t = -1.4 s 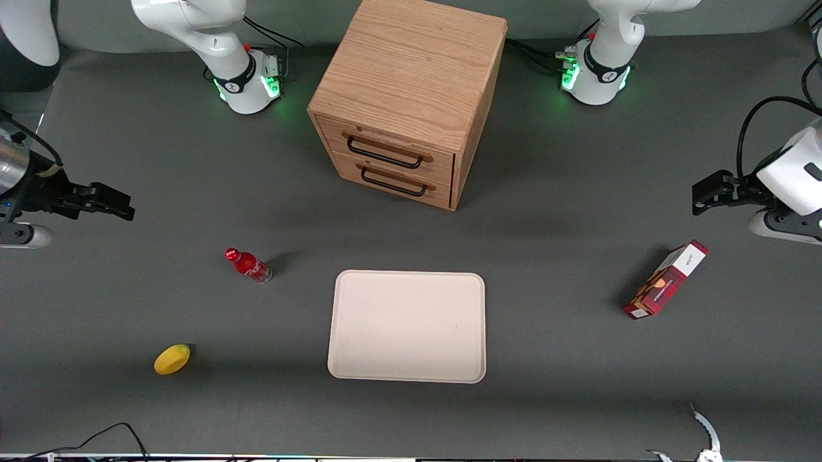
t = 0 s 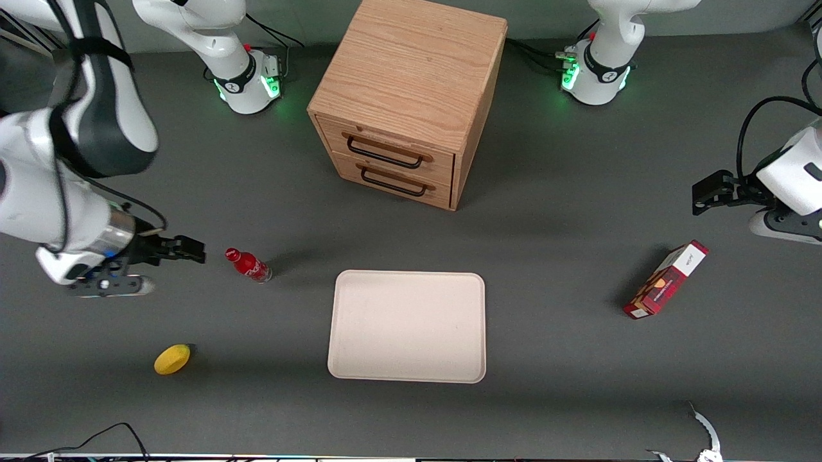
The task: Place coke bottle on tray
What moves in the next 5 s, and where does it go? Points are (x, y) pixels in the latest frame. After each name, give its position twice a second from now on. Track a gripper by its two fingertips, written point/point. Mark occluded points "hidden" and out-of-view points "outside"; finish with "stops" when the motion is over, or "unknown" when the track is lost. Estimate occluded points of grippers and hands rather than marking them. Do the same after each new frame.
red coke bottle: (249, 266) (249, 266) (249, 266) (249, 266) (238, 266) (222, 265) (210, 265) (280, 291) (333, 326) (343, 338) (340, 340)
gripper: (158, 261)/(200, 259) (198, 258)/(236, 254) (215, 256)/(251, 251) (228, 256)/(246, 253) (228, 256)/(240, 254) (168, 242)/(183, 241) (158, 245)/(175, 242) (262, 278)/(277, 276) (314, 317)/(328, 314) (325, 326)/(338, 323) (323, 329)/(336, 326)

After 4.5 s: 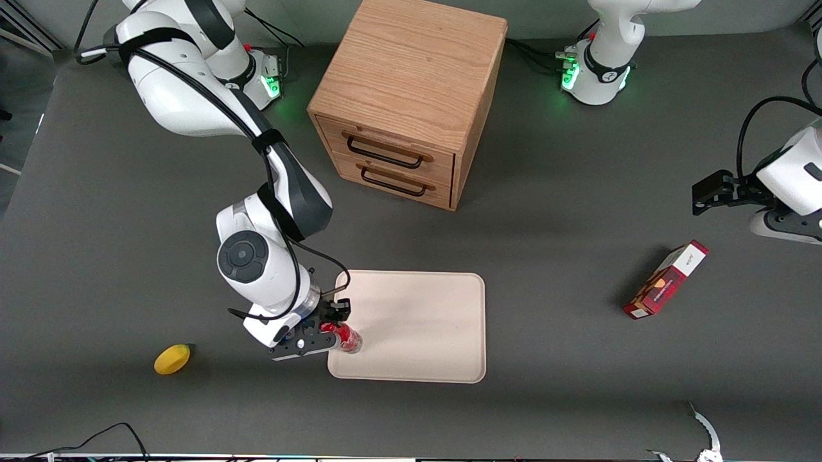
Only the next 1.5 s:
gripper: (325, 326)/(338, 323) (323, 329)/(336, 326) (309, 332)/(346, 326) (239, 296)/(284, 292)

